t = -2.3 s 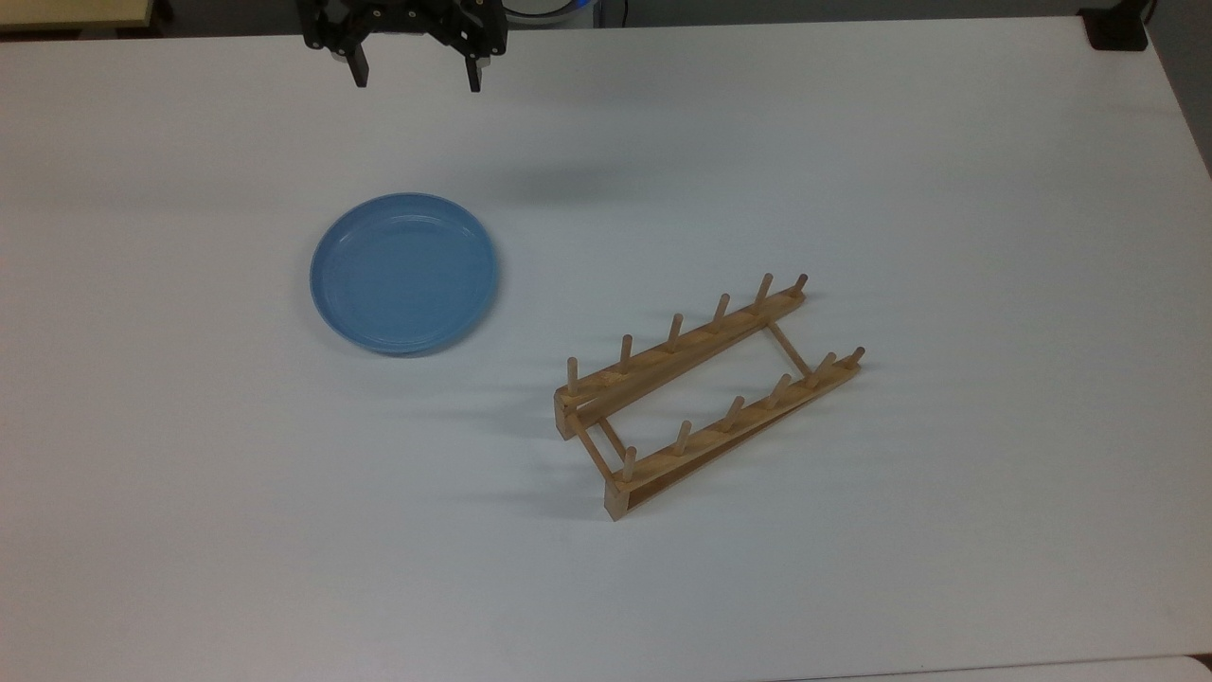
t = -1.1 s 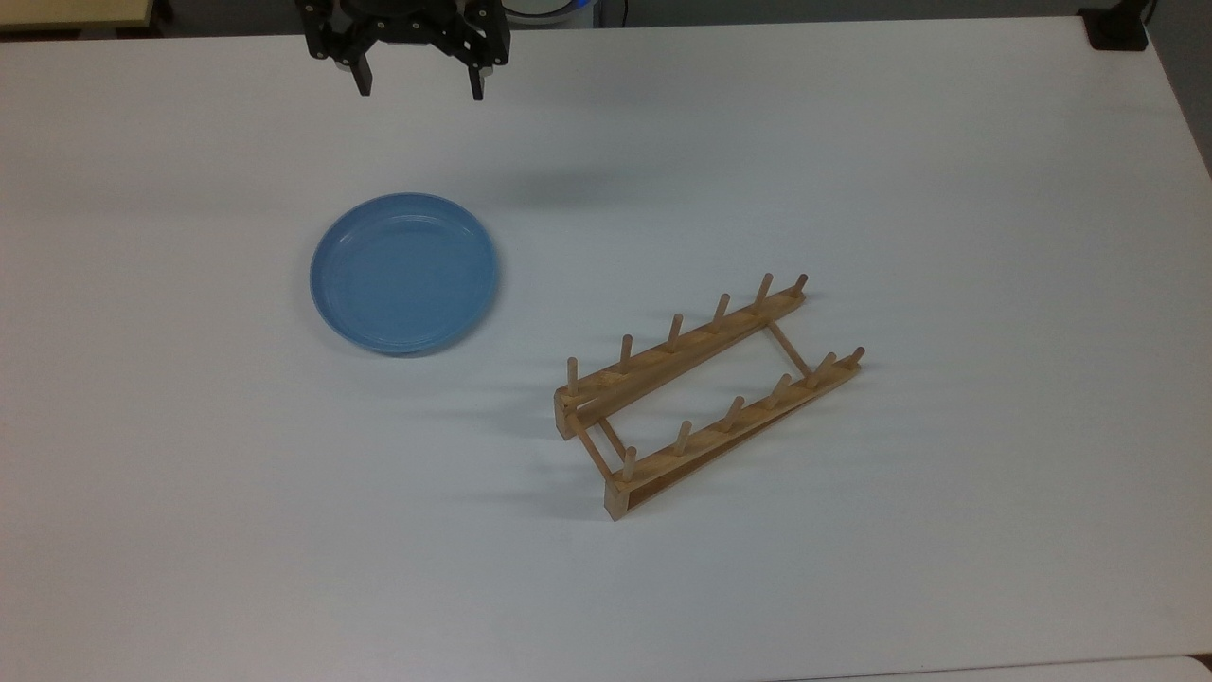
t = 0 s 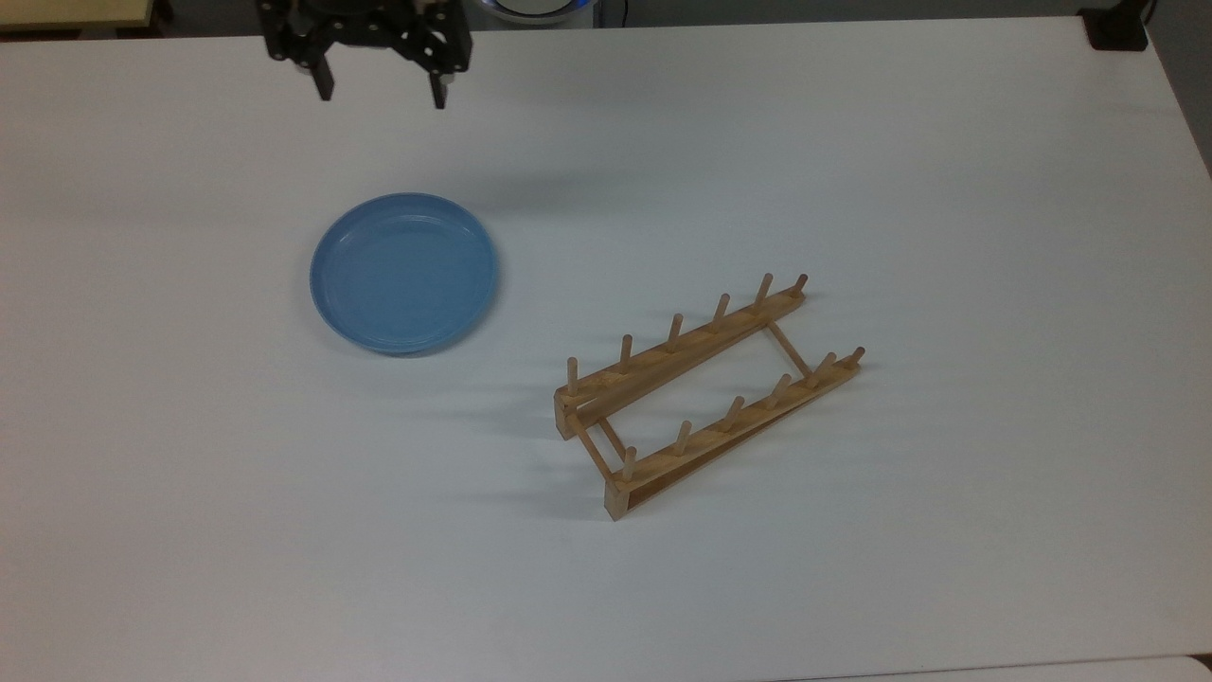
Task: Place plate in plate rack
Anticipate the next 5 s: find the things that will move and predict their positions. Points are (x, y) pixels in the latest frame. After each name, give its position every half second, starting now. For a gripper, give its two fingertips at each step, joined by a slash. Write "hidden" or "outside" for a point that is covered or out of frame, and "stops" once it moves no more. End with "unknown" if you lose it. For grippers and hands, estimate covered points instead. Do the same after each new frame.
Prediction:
gripper: (328, 95)/(431, 103) (256, 150)/(353, 155) (256, 224)/(323, 223) (275, 259)/(315, 257) (286, 275)/(322, 271) (280, 275)/(314, 271) (287, 278)/(321, 275) (306, 282)/(321, 280) (313, 284)/(319, 283) (313, 284)/(317, 283) (306, 275)/(309, 274)

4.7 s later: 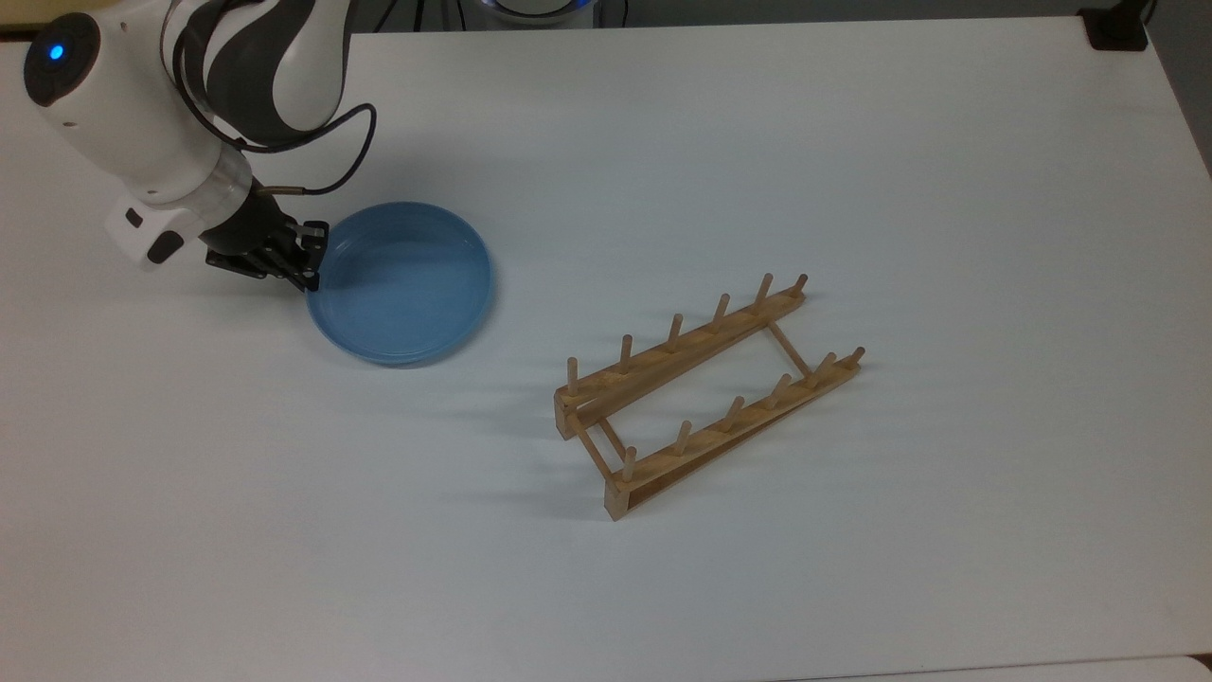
blue plate: (398, 284) (394, 264) (385, 246) (381, 229) (376, 219) (382, 238) (449, 285) (472, 310) (512, 329) (571, 334) (564, 336)
gripper: (311, 284)/(314, 283) (303, 266)/(306, 265) (289, 250)/(293, 249) (281, 234)/(285, 233) (251, 215)/(255, 214) (242, 226)/(248, 225) (301, 258)/(308, 258) (339, 264)/(346, 264) (388, 265)/(395, 266) (472, 257)/(478, 259) (473, 264)/(478, 267)

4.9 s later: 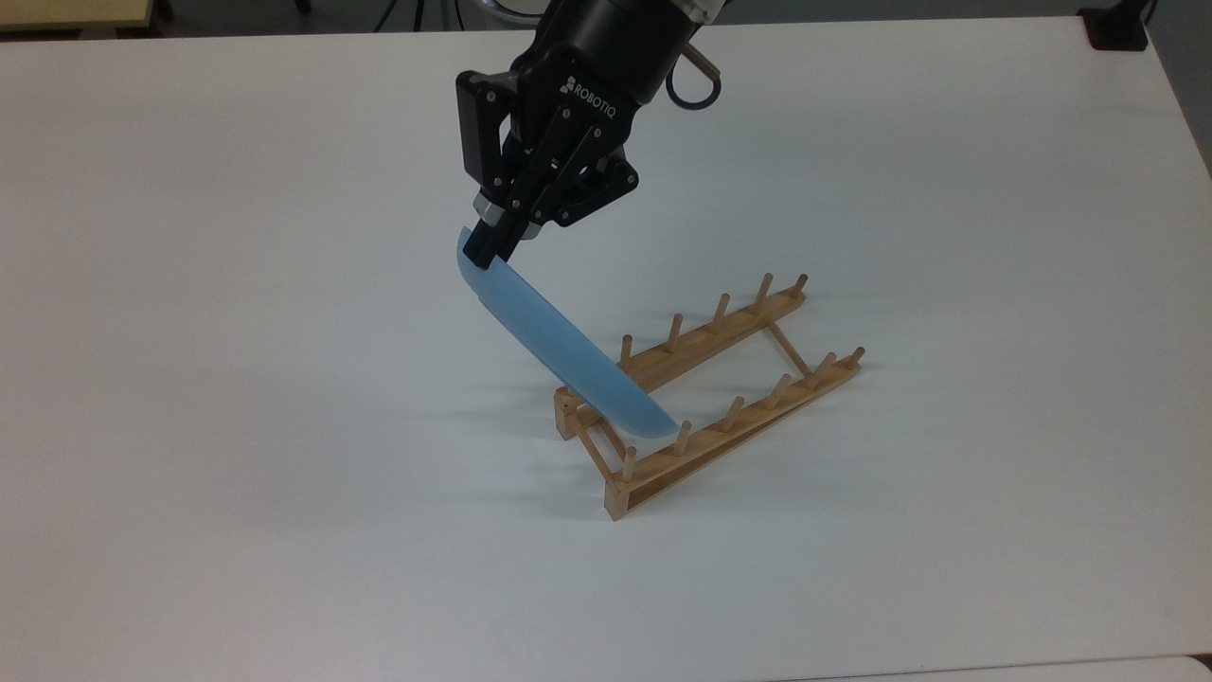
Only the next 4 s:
blue plate: (564, 335) (559, 343) (574, 341) (588, 339) (602, 355) (618, 379) (623, 390) stops
gripper: (474, 263)/(479, 265) (475, 280)/(480, 282) (514, 293)/(518, 295) (524, 292)/(528, 293) (541, 294)/(545, 295) (518, 276)/(581, 298) (522, 232)/(626, 282) (554, 168)/(669, 202) (502, 119)/(610, 137)

